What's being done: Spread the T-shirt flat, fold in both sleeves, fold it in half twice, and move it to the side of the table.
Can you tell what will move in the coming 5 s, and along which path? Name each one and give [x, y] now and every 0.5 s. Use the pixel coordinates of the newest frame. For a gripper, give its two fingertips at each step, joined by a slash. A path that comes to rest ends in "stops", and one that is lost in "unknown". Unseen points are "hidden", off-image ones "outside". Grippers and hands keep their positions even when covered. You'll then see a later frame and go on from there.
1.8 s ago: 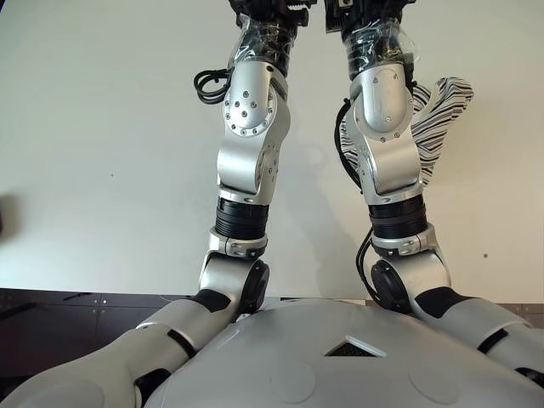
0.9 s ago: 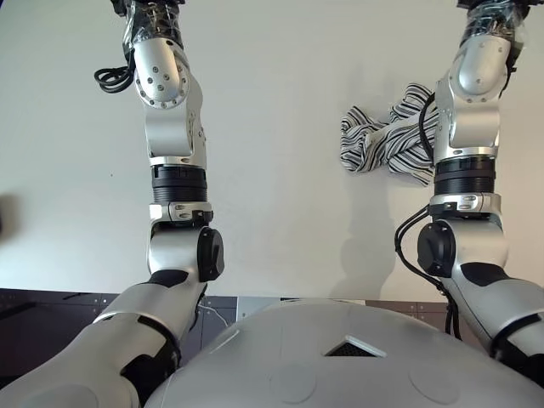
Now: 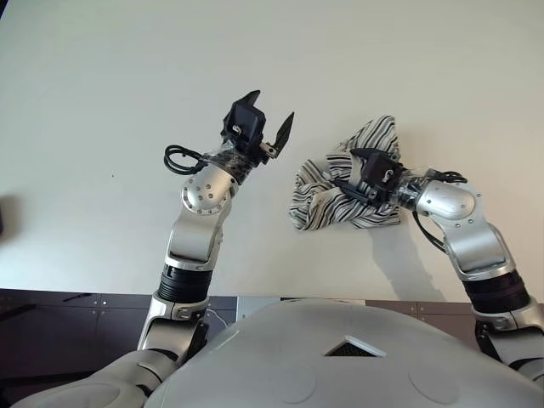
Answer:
black and white striped T-shirt: [349, 182] [314, 172] [293, 165] [298, 171] [302, 181] [302, 185] [309, 181] [321, 174] [333, 166] [321, 183] [316, 182]
left gripper: [259, 90]/[293, 111] [237, 119]/[264, 138] [233, 135]/[256, 156] [251, 133]/[274, 159] [256, 132]/[279, 158] [255, 134]/[278, 159] [259, 138]/[280, 164] [267, 142]/[283, 171] [275, 146]/[286, 178] [253, 126]/[274, 154] [258, 143]/[279, 171]
right gripper: [331, 180]/[350, 151] [354, 197]/[356, 165] [352, 169]/[353, 136] [338, 154]/[344, 120] [351, 214]/[341, 178] [343, 205]/[334, 169] [337, 188]/[333, 152] [332, 165]/[337, 129] [328, 142]/[340, 107] [333, 206]/[327, 169] [325, 193]/[331, 159]

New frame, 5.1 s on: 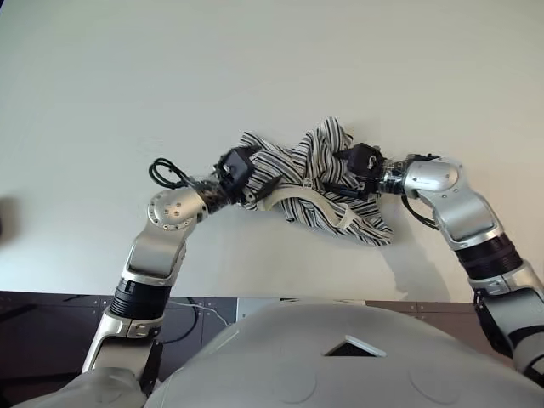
black and white striped T-shirt: [315, 181] [319, 155] [326, 141] [332, 128] [323, 129] [316, 129] [314, 130] [314, 132] [314, 133] [314, 132] [309, 57]
left gripper: [261, 148]/[281, 176] [264, 156]/[276, 188] [266, 142]/[275, 174] [242, 109]/[263, 141] [208, 111]/[235, 141] [155, 81]/[198, 103] [190, 125]/[210, 154] [216, 151]/[222, 185] [221, 159]/[222, 183] [221, 161]/[219, 174] outside
right gripper: [323, 186]/[332, 154] [358, 82]/[380, 67] [360, 91]/[380, 73] [361, 58]/[391, 32] [389, 136]/[410, 107] [397, 147]/[417, 110] [397, 165]/[398, 133] [383, 193]/[379, 164] [379, 202]/[380, 176] [388, 191]/[386, 174] outside

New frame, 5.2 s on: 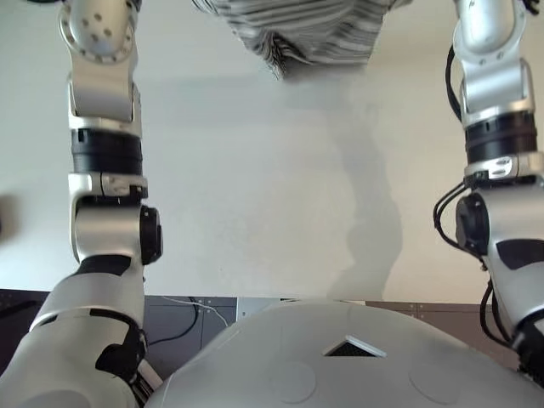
black and white striped T-shirt: [306, 8] [312, 5] [308, 110] [300, 182] [300, 182] [313, 166] [321, 160] [311, 165] stops
left gripper: outside outside [205, 180]/[208, 188] [215, 261]/[220, 278] [196, 155]/[212, 167] [226, 163]/[244, 176] [219, 151]/[239, 165] [207, 172]/[225, 187] [207, 172]/[226, 186] [194, 165]/[215, 178] [174, 154]/[197, 165]
right gripper: outside outside [415, 174]/[419, 162] [386, 285]/[391, 264] [383, 206]/[400, 184] [401, 144]/[422, 121] [425, 134]/[449, 109] [428, 181]/[448, 160] [422, 171]/[443, 148] [415, 172]/[435, 147] [407, 179]/[427, 154]

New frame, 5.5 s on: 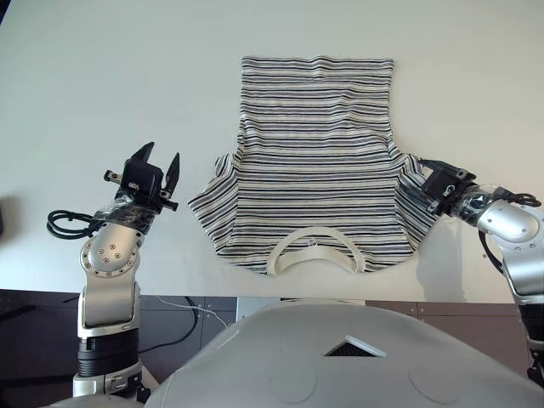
black and white striped T-shirt: [315, 168] [319, 168] [320, 168] [320, 168] [320, 168] [319, 168] [321, 167] [326, 167] stops
left gripper: [154, 142]/[178, 152] [176, 164]/[190, 181] [195, 182]/[201, 204] [209, 192]/[210, 214] [212, 197]/[211, 209] [206, 193]/[205, 199] [224, 186]/[223, 194] [268, 186]/[266, 195] [244, 169]/[257, 183] [197, 140]/[223, 151] [148, 109]/[186, 116]
right gripper: [400, 186]/[419, 161] [393, 144]/[422, 119] [387, 118]/[422, 94] [383, 117]/[418, 94] [381, 116]/[415, 93] [379, 120]/[413, 97] [381, 121]/[413, 98] [381, 119]/[410, 94] [438, 127]/[465, 100] [447, 163]/[461, 135] [440, 206]/[439, 176]

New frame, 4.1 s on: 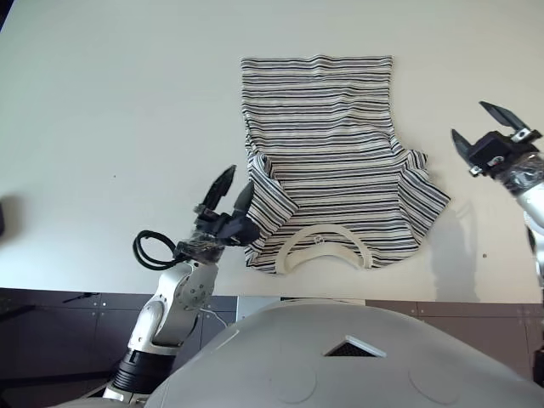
left gripper: [235, 165]/[252, 180] [187, 134]/[216, 144] [148, 110]/[186, 116] [149, 116]/[187, 121] [153, 119]/[190, 124] [159, 117]/[194, 123] [189, 148]/[212, 166] [235, 203]/[239, 237] [258, 226]/[252, 264] [263, 242]/[256, 265] [257, 242]/[253, 251]
right gripper: [452, 129]/[479, 102] [446, 172]/[457, 143] [440, 205]/[438, 179] [441, 203]/[439, 190] [437, 204]/[433, 194] [394, 207]/[390, 198] [390, 221]/[386, 207] [412, 242]/[406, 222] [412, 245]/[402, 224] [405, 243]/[397, 234] [396, 240]/[390, 235]

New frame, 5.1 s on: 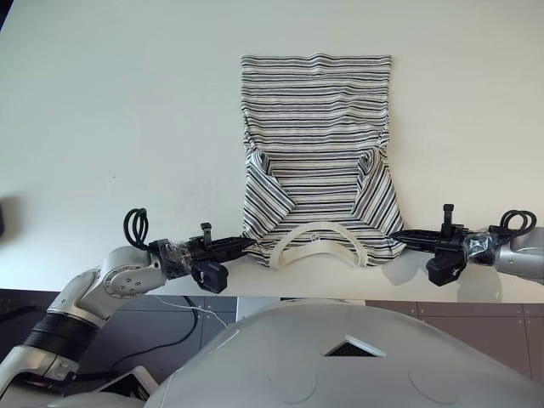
black and white striped T-shirt: [319, 161] [318, 142] [318, 125] [319, 122] [321, 119] [321, 131] [320, 153] [322, 170] [335, 169] [334, 172] [333, 174]
left gripper: [256, 241]/[252, 248] [249, 150]/[249, 158] [236, 74]/[240, 81] [202, 50]/[210, 55] [168, 26]/[180, 28] [162, 42]/[177, 42] [177, 83]/[191, 84] [192, 117]/[206, 120] [210, 123]/[224, 128] [229, 155]/[239, 164] [248, 186]/[255, 200]
right gripper: [394, 239]/[388, 235] [393, 150]/[394, 142] [391, 78]/[398, 67] [385, 78]/[392, 65] [378, 77]/[387, 63] [368, 115]/[374, 97] [354, 177]/[356, 155] [348, 215]/[347, 190] [370, 161]/[376, 133] [379, 186]/[382, 160] [388, 211]/[388, 188]

